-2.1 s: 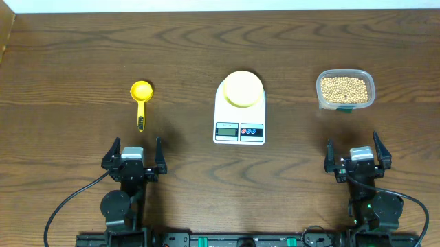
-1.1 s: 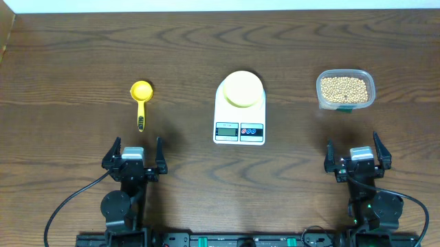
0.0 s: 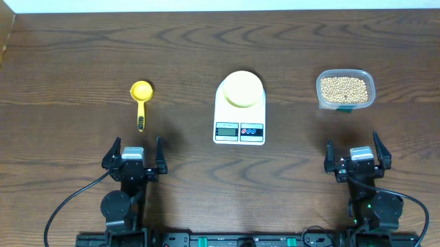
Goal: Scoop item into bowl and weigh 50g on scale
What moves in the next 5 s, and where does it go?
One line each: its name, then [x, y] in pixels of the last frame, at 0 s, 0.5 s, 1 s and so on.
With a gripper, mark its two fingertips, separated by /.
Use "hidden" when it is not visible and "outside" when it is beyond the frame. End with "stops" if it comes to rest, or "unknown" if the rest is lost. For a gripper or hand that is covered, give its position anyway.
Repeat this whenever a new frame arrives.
robot's left gripper: [122, 138]/[159, 140] [122, 138]/[159, 140] [122, 138]/[159, 140] [122, 138]/[159, 140] [122, 138]/[159, 140] [122, 138]/[159, 140] [122, 138]/[159, 140] [121, 140]/[157, 140] [119, 140]/[154, 140] [113, 100]/[150, 100] [122, 77]/[155, 77]

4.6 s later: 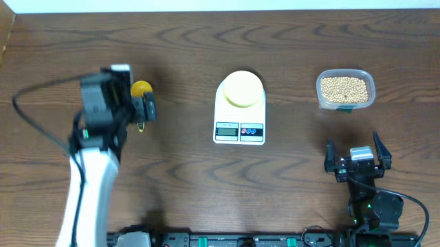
yellow measuring scoop: [141, 101] [141, 101] [141, 101] [141, 101] [141, 101] [140, 92] [141, 81] [152, 64] [171, 66] [183, 66] [187, 64]
robot's left gripper: [114, 94]/[150, 94] [124, 75]/[157, 74] [118, 77]/[141, 75] [124, 81]/[141, 81] [129, 90]/[140, 90] [136, 92]/[137, 92] [122, 68]/[122, 67] [143, 68]/[144, 67] [165, 68]/[165, 67] [171, 69]/[172, 68] [179, 69]/[179, 67]
robot's right gripper: [330, 140]/[371, 134] [330, 140]/[371, 134] [330, 140]/[371, 134] [330, 140]/[371, 134] [330, 140]/[371, 134] [330, 140]/[371, 134] [330, 140]/[371, 134] [330, 140]/[371, 134] [325, 139]/[366, 130] [319, 138]/[354, 128] [309, 110]/[335, 97]

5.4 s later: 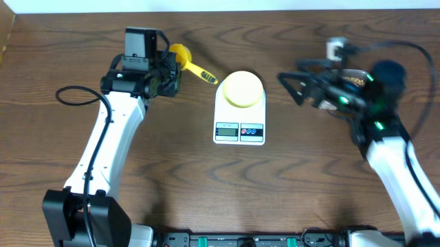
yellow measuring scoop: [189, 62] [216, 63] [235, 63] [240, 65] [241, 66] [240, 67] [241, 67] [245, 67] [263, 69] [279, 67] [289, 65]
robot's left gripper: [180, 68]/[180, 66] [210, 75]/[210, 74] [228, 68]/[228, 67] [231, 70]/[231, 68] [232, 71]/[232, 70] [232, 72]/[232, 71] [231, 72]/[231, 71] [229, 76]/[230, 63] [186, 39]/[195, 21] [167, 66]/[197, 57] [179, 78]/[187, 76]
robot's right gripper: [276, 75]/[291, 63] [246, 76]/[257, 67] [243, 74]/[255, 72] [242, 72]/[249, 71] [245, 71]/[248, 70] [241, 72]/[244, 72] [242, 72]/[242, 72] [246, 73]/[246, 73] [268, 74]/[268, 74] [287, 64]/[287, 64] [291, 69]/[291, 69]

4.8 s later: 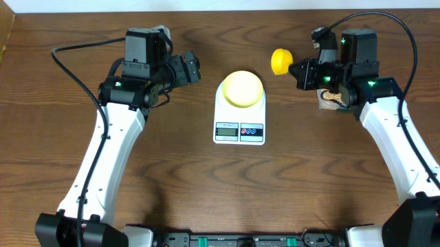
yellow measuring scoop: [288, 64] [290, 67] [307, 74] [314, 79] stops
robot's left gripper: [167, 70]/[198, 63] [199, 111]/[200, 111] [234, 125]/[235, 125] [239, 122]/[240, 122] [241, 124]/[242, 124] [243, 126]/[244, 127] stops
robot's right gripper: [290, 68]/[290, 68] [292, 70]/[292, 70] [309, 77]/[309, 77] [315, 81]/[315, 81] stops

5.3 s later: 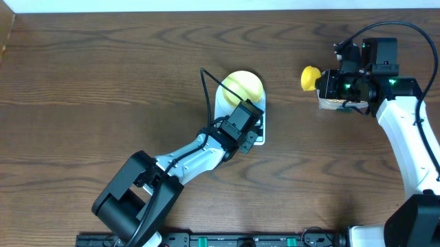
yellow measuring scoop: [316, 80] [316, 80] [316, 80] [316, 80] [316, 80] [316, 80] [316, 80] [317, 78] [319, 68] [322, 58] [331, 48]
robot's left gripper: [245, 129]/[246, 130] [244, 130]/[245, 131] [245, 129]/[246, 130] [245, 129]/[246, 130] [244, 130]/[245, 131] [243, 128]/[244, 129] [242, 128]/[243, 129] [241, 115]/[242, 116] [234, 100]/[235, 101] [139, 59]/[140, 59] [106, 76]/[140, 65]
robot's right gripper: [317, 82]/[317, 82] [317, 83]/[317, 83] [317, 83]/[317, 83] [317, 83]/[317, 83] [317, 83]/[317, 83] [317, 83]/[317, 83] [317, 83]/[317, 83] [316, 83]/[316, 83] [316, 83]/[316, 83] [321, 62]/[321, 62] [332, 54]/[332, 54]

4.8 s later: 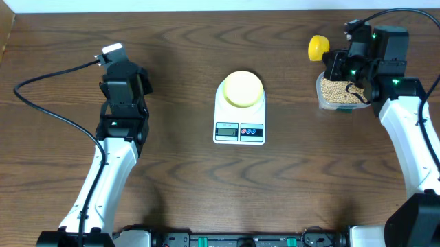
yellow measuring scoop: [323, 51] [334, 52] [331, 66] [328, 73] [326, 73] [325, 74] [325, 76] [324, 78] stops
robot's left gripper: [115, 69]/[130, 64] [105, 74]/[140, 63] [126, 77]/[161, 72] [167, 114]/[197, 130] [166, 116]/[193, 138] [168, 108]/[193, 133] [171, 104]/[196, 130] [172, 104]/[196, 130] [175, 105]/[199, 131] stops
robot's right gripper: [324, 56]/[324, 56] [338, 47]/[338, 47] [330, 78]/[330, 78] [328, 76]/[328, 76] [328, 76]/[328, 76] [328, 78]/[328, 78] [327, 81]/[327, 81] stops

